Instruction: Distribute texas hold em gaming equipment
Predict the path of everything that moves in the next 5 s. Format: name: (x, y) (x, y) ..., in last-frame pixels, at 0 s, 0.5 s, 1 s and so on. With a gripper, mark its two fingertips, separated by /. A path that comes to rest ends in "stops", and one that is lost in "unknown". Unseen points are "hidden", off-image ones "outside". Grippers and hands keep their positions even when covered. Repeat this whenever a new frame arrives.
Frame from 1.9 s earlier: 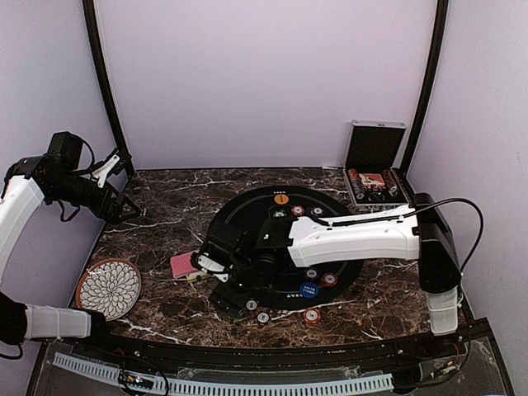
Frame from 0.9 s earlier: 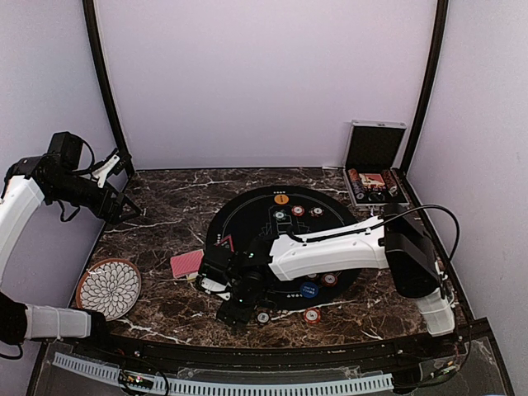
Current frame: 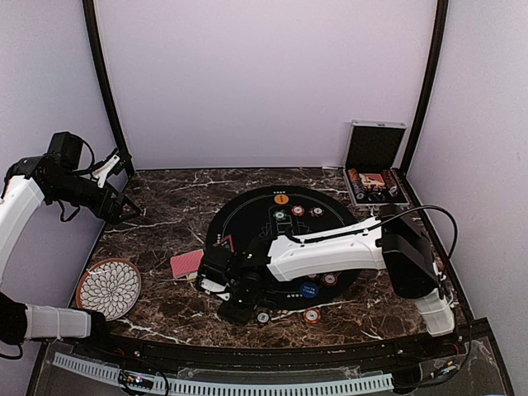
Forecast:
left gripper: (137, 215)/(141, 212) (137, 215)/(141, 212) (137, 216)/(141, 212) (138, 224)/(143, 220) (143, 235)/(149, 230) (147, 250)/(156, 246) (154, 260)/(164, 255) (168, 277)/(172, 263) (170, 280)/(172, 262) (179, 283)/(178, 258) (182, 283)/(180, 257)
right gripper: (229, 319)/(240, 322) (229, 318)/(240, 321) (231, 311)/(242, 313) (275, 278)/(285, 279) (285, 273)/(295, 274) (285, 276)/(295, 278) (284, 275)/(295, 276) (274, 261)/(291, 260) (271, 255)/(289, 253) stops

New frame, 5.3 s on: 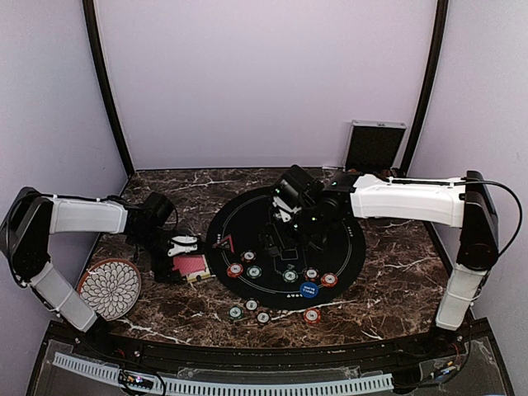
deck of red-backed cards: (188, 263) (189, 263) (190, 262) (189, 261) (189, 257) (193, 248) (197, 238) (201, 236) stops
left gripper: (183, 283)/(182, 257) (184, 281)/(182, 256) (184, 278)/(183, 255) (183, 273)/(183, 253) (182, 269)/(182, 250) (188, 262)/(185, 241) (194, 254)/(187, 232) (198, 252)/(191, 229) (200, 253)/(194, 231) stops
right gripper: (271, 253)/(288, 250) (272, 257)/(289, 254) (272, 260)/(289, 257) (271, 260)/(288, 258) (264, 255)/(280, 254) (242, 246)/(255, 250) (221, 236)/(229, 246) (211, 232)/(219, 246) (206, 231)/(216, 247) stops

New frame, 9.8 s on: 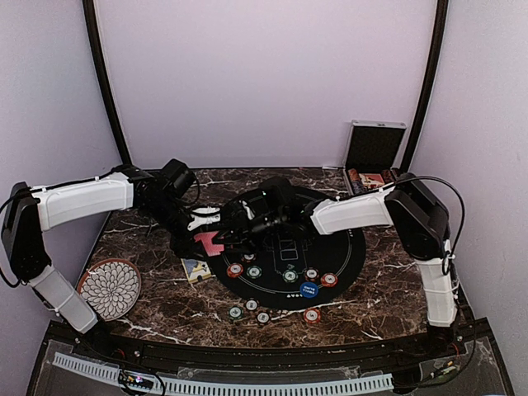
deck of red-backed cards: (207, 244) (207, 244) (206, 244) (206, 244) (203, 244) (200, 245) (196, 246) (194, 247) (194, 247) (194, 247) (198, 242)
red-backed playing card: (209, 243) (209, 243) (209, 243) (211, 240) (220, 230) (224, 227) stops
right gripper: (212, 240)/(217, 246) (215, 241)/(219, 246) (218, 241)/(220, 245) (220, 238)/(222, 242) (230, 227)/(232, 229) (234, 223)/(236, 225) (235, 222)/(236, 225) (232, 221)/(233, 223) (232, 221)/(234, 225) (236, 211)/(243, 222) (229, 205)/(242, 219)

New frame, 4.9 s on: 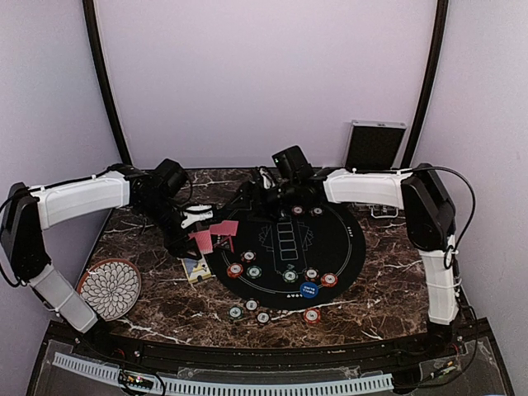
deck of red-backed cards: (198, 243) (201, 237) (204, 236) (200, 238) (196, 239) (204, 238) (208, 236) stops
left gripper: (200, 258)/(192, 234) (201, 252)/(195, 229) (202, 251)/(196, 229) (200, 252)/(193, 230) (198, 254)/(190, 232) (204, 253)/(196, 231) (207, 251)/(200, 228) stops
right gripper: (230, 205)/(243, 218) (220, 208)/(234, 228) (215, 213)/(229, 232) (210, 216)/(223, 236) (205, 219)/(218, 239) (203, 228)/(215, 242) (205, 232)/(217, 243) (209, 231)/(220, 242) (212, 226)/(222, 240) (204, 229)/(214, 242) (206, 230)/(214, 236)

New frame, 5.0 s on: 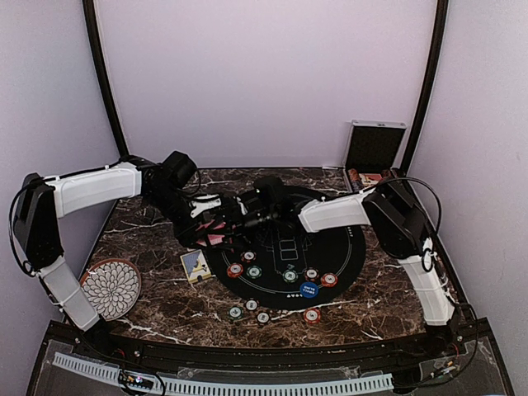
red-backed playing card: hidden (214, 231) (215, 228) (235, 217) (272, 199) (290, 197) stops
right gripper: (205, 230)/(214, 237) (214, 226)/(219, 230) (223, 223)/(226, 226) (246, 210)/(249, 213) (283, 193)/(285, 196) (300, 191)/(301, 194) (304, 184)/(313, 194) (259, 206)/(271, 219) (227, 213)/(234, 224) (211, 225)/(220, 239) (206, 228)/(216, 243)

